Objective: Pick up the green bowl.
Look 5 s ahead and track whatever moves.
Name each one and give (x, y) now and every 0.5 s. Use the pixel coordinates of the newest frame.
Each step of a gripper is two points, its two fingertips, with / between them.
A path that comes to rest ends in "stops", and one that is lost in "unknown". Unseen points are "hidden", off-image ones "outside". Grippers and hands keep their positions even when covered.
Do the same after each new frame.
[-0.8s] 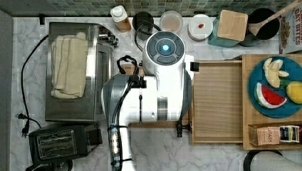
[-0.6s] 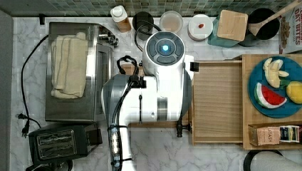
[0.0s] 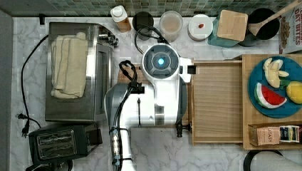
robot gripper: (146, 72)/(168, 82) (146, 81)/(166, 91) (149, 89)/(168, 100) (147, 92)/(167, 103) (146, 88)/(164, 99) (146, 93)/(164, 104) (146, 99)/(163, 110) (146, 105)/(161, 116) (147, 107)/(158, 115) (148, 107)/(155, 113) (149, 108)/(152, 110)

